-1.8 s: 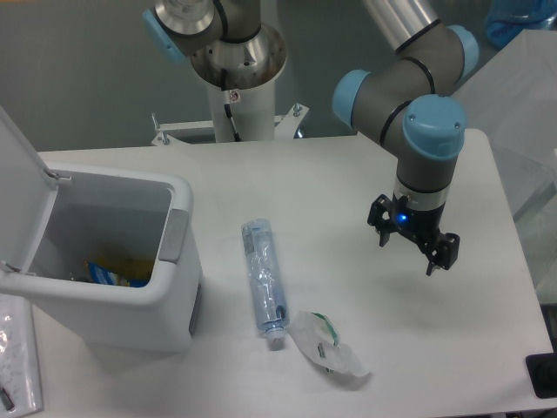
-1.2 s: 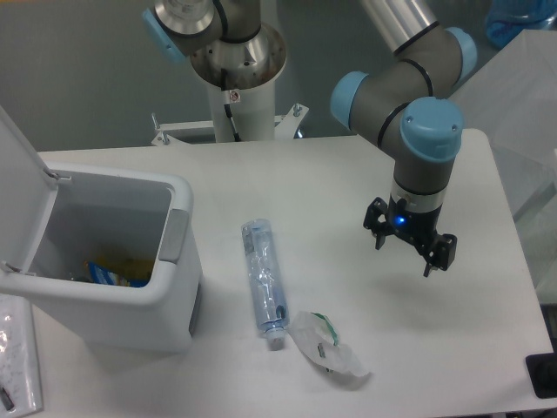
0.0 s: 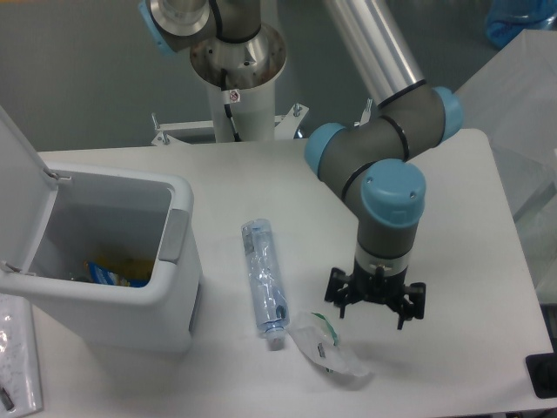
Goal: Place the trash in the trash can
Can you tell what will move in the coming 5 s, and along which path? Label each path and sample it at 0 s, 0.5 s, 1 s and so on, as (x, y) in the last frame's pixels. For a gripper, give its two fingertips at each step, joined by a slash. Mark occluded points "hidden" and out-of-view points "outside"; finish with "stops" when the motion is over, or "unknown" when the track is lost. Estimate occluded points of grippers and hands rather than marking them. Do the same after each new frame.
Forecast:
crumpled white plastic wrapper: (328, 346) (331, 348) (334, 350) (354, 356) (380, 367) (354, 364) (289, 346) (183, 292) (118, 253) (106, 248) (122, 258)
gripper: (397, 327)/(344, 318) (374, 346)/(322, 348) (352, 343)/(303, 344) (363, 344)/(348, 345) (363, 343)/(363, 343) (352, 356)/(352, 356) (270, 327)/(270, 327) (158, 269)/(158, 269) (100, 214)/(100, 214) (90, 226)/(55, 206) (113, 229)/(61, 198)

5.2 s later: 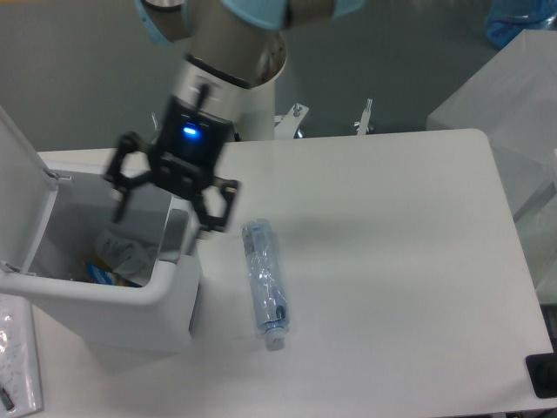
clear plastic bottle: (265, 281) (265, 281) (265, 281) (265, 281) (265, 281) hidden hidden hidden hidden (300, 278) (275, 275)
gripper: (187, 251)/(122, 221) (309, 304)/(248, 287) (335, 327)/(280, 320) (325, 341)/(275, 338) (314, 342)/(266, 340) (304, 329)/(259, 326) (288, 329)/(270, 328) (287, 329)/(271, 328) (291, 331)/(281, 330) (303, 337)/(292, 336) (287, 311)/(275, 307)

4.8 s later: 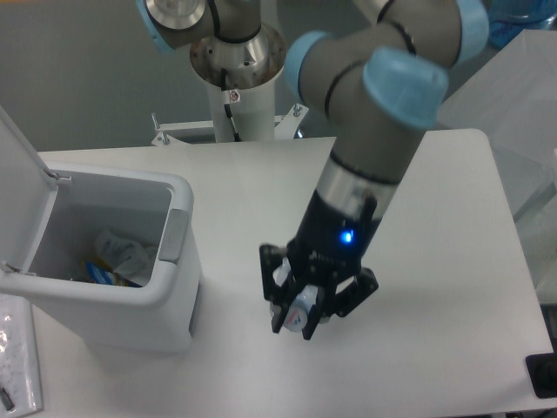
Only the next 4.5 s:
clear plastic bottle: (302, 287) (243, 260) (183, 232) (124, 204) (84, 208) (99, 232) (106, 250) (106, 257) stops
gripper: (298, 333)/(287, 331) (255, 290)/(243, 284) (181, 237)/(168, 228) (82, 188)/(70, 177) (32, 191)/(20, 181) (43, 217)/(32, 205) (111, 260)/(56, 206) (298, 261)/(234, 226) (413, 274)/(353, 254) (446, 267)/(385, 253)

